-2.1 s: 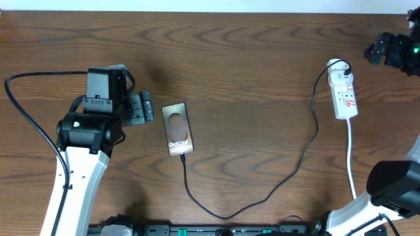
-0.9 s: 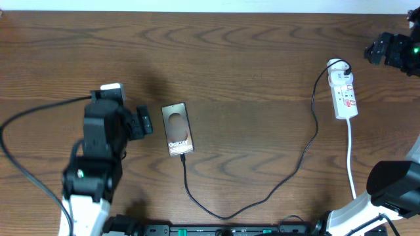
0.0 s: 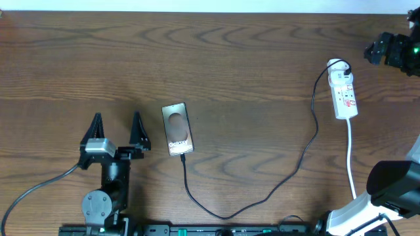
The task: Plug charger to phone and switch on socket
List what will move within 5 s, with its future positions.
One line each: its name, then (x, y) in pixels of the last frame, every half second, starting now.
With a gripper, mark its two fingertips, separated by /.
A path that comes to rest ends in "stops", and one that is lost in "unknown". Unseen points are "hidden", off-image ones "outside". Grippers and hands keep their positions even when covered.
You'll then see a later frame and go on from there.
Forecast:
robot's left gripper: (100, 113)/(136, 113) (99, 124)/(135, 123) (105, 136)/(138, 133) (99, 137)/(132, 133) (101, 137)/(135, 133) (108, 135)/(141, 134) stops
robot's right gripper: (367, 52)/(403, 62) (367, 53)/(403, 62) (367, 53)/(403, 62) (367, 53)/(403, 62) (367, 53)/(403, 62) (367, 53)/(403, 62) (367, 53)/(403, 62) (367, 53)/(403, 62) (367, 53)/(403, 62) (352, 48)/(389, 53) (331, 30)/(377, 22)

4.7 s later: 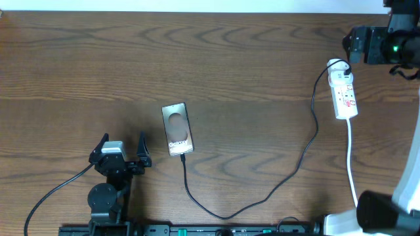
robot's right gripper: (345, 42)/(387, 42) (306, 47)/(348, 35) (290, 103)/(328, 91) (288, 131)/(325, 121) (295, 137)/(331, 131) (297, 137)/(334, 132) (298, 136)/(334, 132) (304, 134)/(341, 133) (310, 132)/(346, 135) stops

